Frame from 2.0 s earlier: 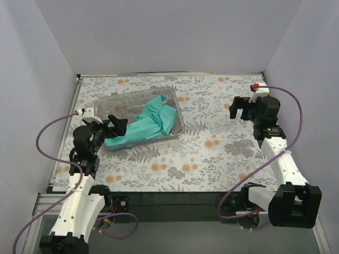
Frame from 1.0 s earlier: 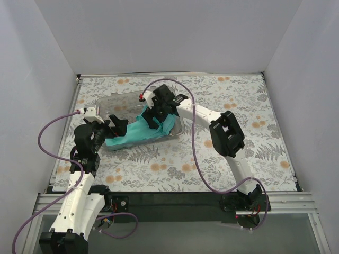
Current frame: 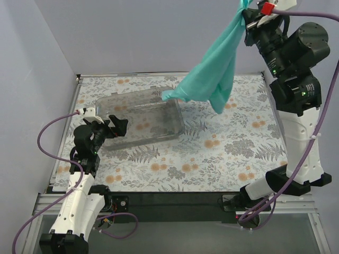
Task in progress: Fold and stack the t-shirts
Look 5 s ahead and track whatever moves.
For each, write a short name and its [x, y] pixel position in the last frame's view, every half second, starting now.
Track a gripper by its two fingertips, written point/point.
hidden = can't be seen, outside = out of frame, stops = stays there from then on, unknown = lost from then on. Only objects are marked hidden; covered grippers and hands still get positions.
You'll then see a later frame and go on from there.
teal t-shirt: [213, 74] [211, 106] [204, 121] [200, 124] stops
clear plastic bin: [139, 118] [139, 118] [139, 118] [139, 118] [139, 118] [138, 116] [129, 107] [127, 108] [126, 110] [126, 110] [118, 111]
robot's left gripper: [109, 120]/[127, 119] [110, 120]/[128, 120] [118, 119]/[135, 121] [154, 119]/[170, 120] [165, 116]/[183, 114] [167, 109]/[179, 109] [166, 113]/[170, 114] [154, 124]/[158, 128] [136, 117]/[156, 124] [142, 101]/[157, 90] [146, 106]/[154, 100]
robot's right gripper: [241, 10]/[243, 8] [211, 54]/[213, 53] [206, 117]/[220, 106] [217, 130]/[230, 120] [216, 129]/[227, 118] stops

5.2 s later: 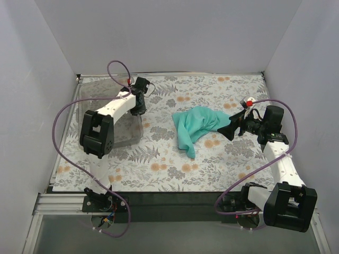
teal t-shirt: [199, 124] [199, 124] [199, 124] [199, 124] [199, 124] [199, 124] [199, 124] [199, 124] [200, 125] [201, 122] [203, 117]
clear plastic bin: [110, 113] [99, 112] [95, 104] [91, 98] [90, 96] stops
robot's left gripper: [136, 115]/[140, 115] [124, 120]/[128, 120] [119, 110]/[122, 111] [115, 104]/[119, 105] [114, 101]/[117, 102] [112, 99]/[119, 99] [105, 81]/[125, 80] [149, 121]/[163, 119] [170, 125]/[184, 121] [184, 125]/[185, 125] [173, 111]/[175, 111]
robot's right gripper: [218, 129]/[229, 118] [218, 129]/[229, 119] [219, 129]/[230, 120] [223, 129]/[234, 121] [224, 128]/[235, 121] [225, 128]/[235, 121] [225, 131]/[236, 123] [231, 123]/[243, 118] [232, 120]/[242, 119] [231, 120]/[232, 120] [241, 106]/[242, 105]

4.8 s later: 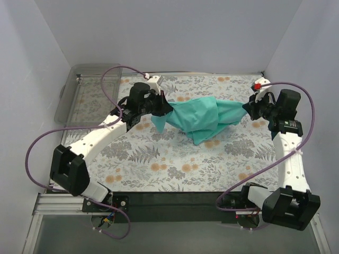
teal t-shirt: [201, 116] [207, 119] [208, 141] [200, 146] [202, 146] [204, 147] [208, 145] [215, 139] [221, 133] [225, 131] [226, 131]
robot's left gripper: [171, 108]/[173, 109] [154, 108]/[156, 109] [155, 122]/[162, 126] [168, 138]/[176, 140] [174, 144]/[182, 148] [169, 142]/[178, 147] [162, 147]/[171, 150] [158, 148]/[169, 151] [166, 138]/[175, 148] [167, 130]/[175, 143] [172, 152]/[179, 163]
robot's right gripper: [243, 106]/[244, 105] [252, 96]/[253, 95] [237, 108]/[237, 107] [235, 154]/[235, 153] [236, 166]/[241, 153] [232, 145]/[241, 138] [232, 143]/[241, 139] [234, 137]/[235, 137] [248, 86]/[249, 85] [250, 82]/[251, 81] [249, 82]/[250, 81]

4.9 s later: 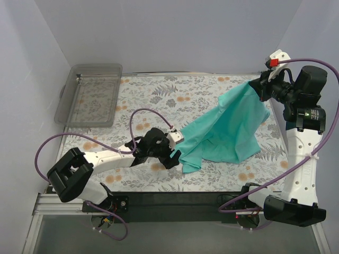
teal t-shirt: [226, 131] [226, 131] [220, 127] [211, 133] [202, 142] [193, 148] [191, 143] [192, 137] stops
robot's left gripper: [172, 152]/[179, 163] [172, 157]/[174, 159] [161, 125]/[164, 127] [120, 82]/[123, 84] [70, 65]/[73, 66] [138, 94]/[140, 94] [145, 113]/[147, 112] [144, 101]/[146, 101] [147, 108]/[149, 108] stops
robot's right gripper: [249, 82]/[250, 81] [247, 85]/[248, 84] [257, 78]/[258, 77] [312, 34]/[315, 33] outside [242, 83]/[243, 82] [226, 100]/[227, 99] [225, 94]/[226, 93] [222, 132]/[225, 124] [224, 116]/[232, 112] [225, 118]/[229, 117]

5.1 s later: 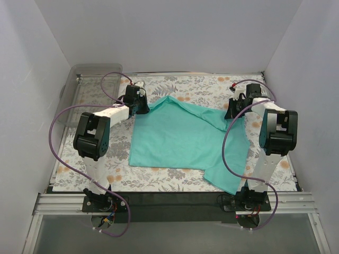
teal t-shirt: [191, 139] [191, 139] [191, 139] [191, 139] [194, 131] [197, 126] [197, 126] [197, 130] [197, 135] [198, 140] [198, 141]
robot's left gripper: [148, 110]/[150, 110] [146, 109]/[148, 109] [146, 109]/[147, 109] [146, 107]/[147, 107] [143, 92]/[145, 92] [143, 92]/[145, 92] [136, 102]/[149, 98] [137, 154]/[148, 146] [145, 156]/[147, 155] [142, 161]/[144, 159] [137, 144]/[150, 139]
robot's right gripper: [225, 118]/[226, 118] [228, 110]/[230, 109] [225, 117]/[229, 117] [227, 117]/[227, 117] [233, 87]/[234, 86] [229, 90]/[235, 88] [239, 103]/[254, 97] [243, 146]/[255, 143] [250, 145]/[251, 144] [256, 162]/[262, 159] [247, 129]/[257, 123]

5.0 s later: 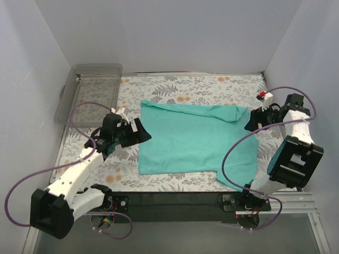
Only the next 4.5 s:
robot's left gripper: [137, 141]/[151, 137] [137, 113]/[150, 114] [133, 113]/[148, 115] [133, 112]/[147, 114] [133, 112]/[147, 114] [133, 113]/[148, 115] [137, 105]/[150, 104] [141, 103]/[149, 102] [140, 102]/[147, 102] [143, 102]/[145, 102]
robot's right gripper: [245, 127]/[254, 122] [233, 111]/[238, 110] [233, 109]/[238, 109] [232, 107]/[237, 107] [233, 106]/[236, 106] [233, 107]/[236, 107] [233, 105]/[234, 105] [233, 100]/[233, 100] stops

